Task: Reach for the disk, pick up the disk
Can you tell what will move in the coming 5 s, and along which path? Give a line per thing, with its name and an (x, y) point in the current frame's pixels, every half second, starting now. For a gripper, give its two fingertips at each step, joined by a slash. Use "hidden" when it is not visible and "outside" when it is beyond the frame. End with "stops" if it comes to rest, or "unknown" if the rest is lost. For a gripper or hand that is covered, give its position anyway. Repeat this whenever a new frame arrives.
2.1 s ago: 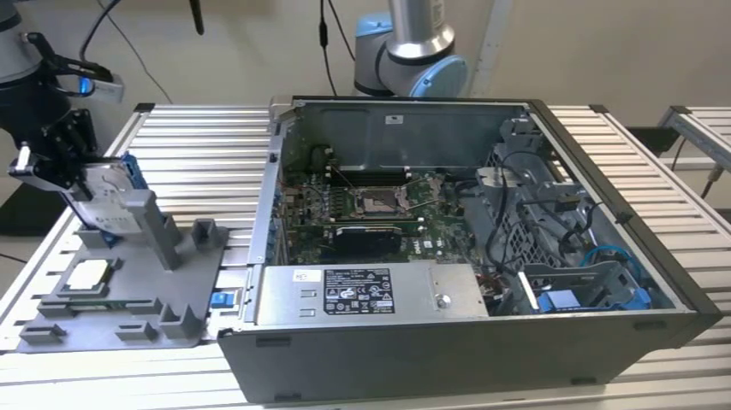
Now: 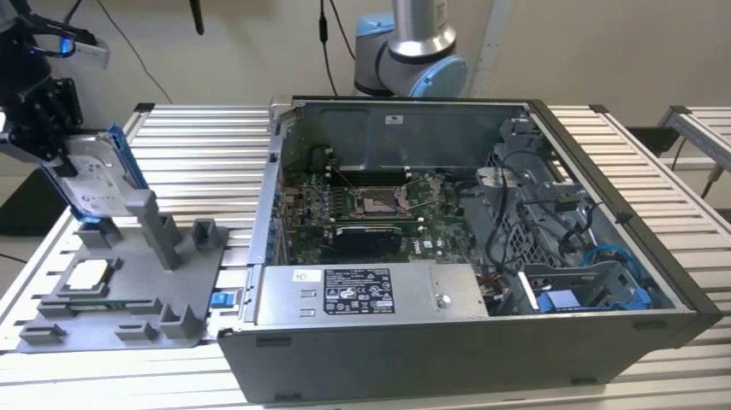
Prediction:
hard disk in blue caddy: (95, 174) (91, 168) (88, 161) (84, 154) (80, 146) (76, 138) (71, 131) (67, 124) (63, 117) (60, 110) (56, 103)
black two-finger gripper: (66, 175)/(73, 169) (61, 168)/(69, 162) (57, 161)/(64, 155) (52, 154)/(60, 147) (47, 146)/(55, 139) (42, 139)/(50, 132) (37, 132)/(45, 125) (33, 124)/(41, 119) (28, 117)/(36, 112) (23, 110)/(31, 104) (19, 103)/(27, 97)

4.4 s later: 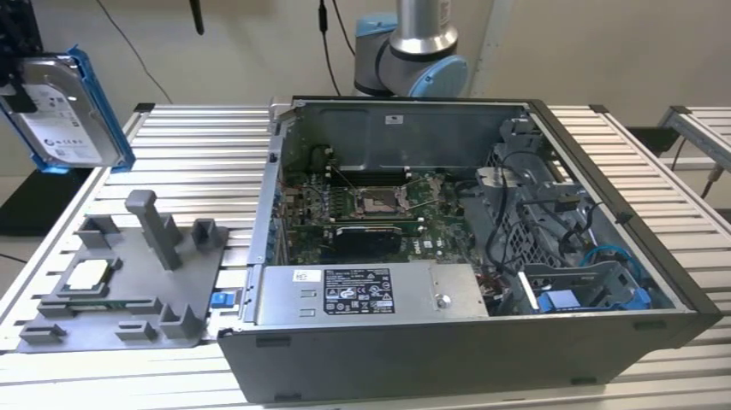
hard disk in blue caddy: (61, 112) (57, 104) (53, 97) (49, 90) (45, 83) (41, 76) (37, 68) (33, 59) (29, 49) (24, 40) (19, 32)
black two-finger gripper: (24, 112)/(32, 106) (20, 104)/(28, 99) (15, 97)/(24, 91) (11, 90)/(19, 84) (6, 83)/(15, 77) (2, 75)/(11, 69) (0, 68)/(8, 62) outside outside outside outside

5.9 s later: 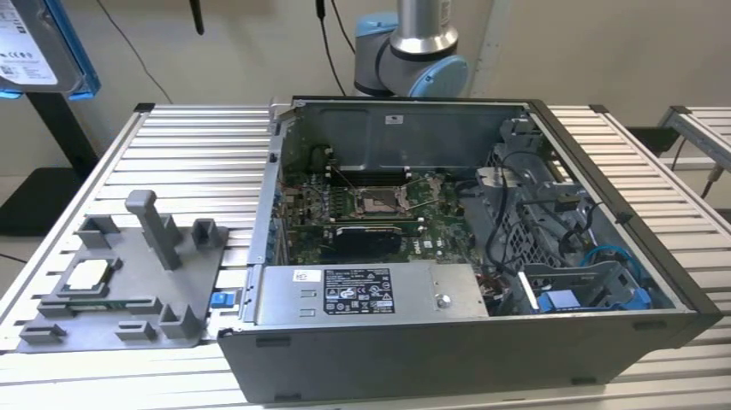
hard disk in blue caddy: (11, 18) (10, 16) (10, 14) (20, 14) (39, 14) (57, 15) (77, 15) (97, 15) (121, 15) (147, 16) (166, 16)
black two-finger gripper: outside outside outside outside outside outside (31, 5)/(40, 1) (55, 5)/(63, 2) (81, 6)/(88, 3) (109, 7)/(116, 3) (130, 7)/(136, 4)

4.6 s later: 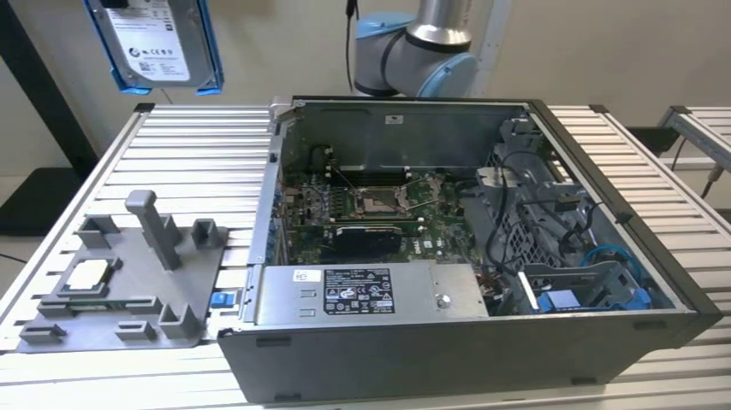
hard disk in blue caddy: (152, 16) (170, 16) (190, 16) (215, 17) (239, 17) (260, 17) (279, 17) (298, 18) (318, 18) (338, 18) (358, 18)
black two-finger gripper: (114, 7)/(121, 3) (133, 8)/(140, 4) (156, 8)/(161, 5) (183, 9)/(188, 5) (210, 9)/(214, 6) (232, 10)/(236, 6) (252, 10)/(255, 6) (273, 10)/(275, 7) (293, 11)/(295, 7) (314, 11)/(316, 8) (335, 11)/(336, 8)

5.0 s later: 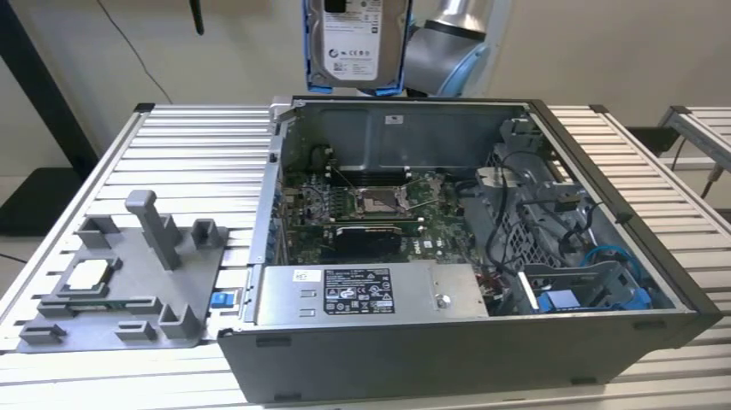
hard disk in blue caddy: (358, 18) (374, 19) (390, 19) (407, 19) (408, 19) (410, 19) (412, 19) (413, 19) stops
black two-finger gripper: (335, 11)/(336, 8) (352, 12)/(353, 8) (370, 12)/(370, 8) (387, 13)/(387, 8) (389, 13)/(389, 8) (390, 13)/(390, 8) (392, 13)/(392, 9) (394, 13)/(394, 9) (395, 13)/(394, 9) stops

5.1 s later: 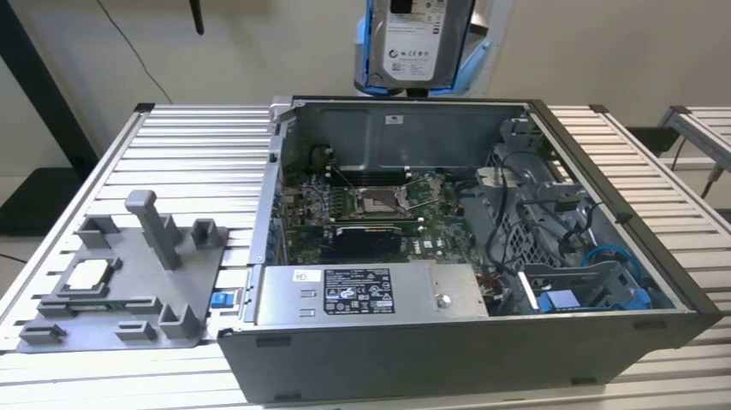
hard disk in blue caddy: (419, 19) (426, 19) (437, 20) (451, 20) (465, 20) (477, 21) (488, 21) (498, 21) (503, 22) stops
black two-finger gripper: (401, 13)/(400, 9) (407, 13)/(406, 9) (418, 14)/(417, 10) (432, 14)/(430, 10) (447, 14)/(445, 10) (460, 14)/(458, 10) (471, 14)/(468, 11) (482, 15)/(479, 11) (487, 15)/(484, 12) stops

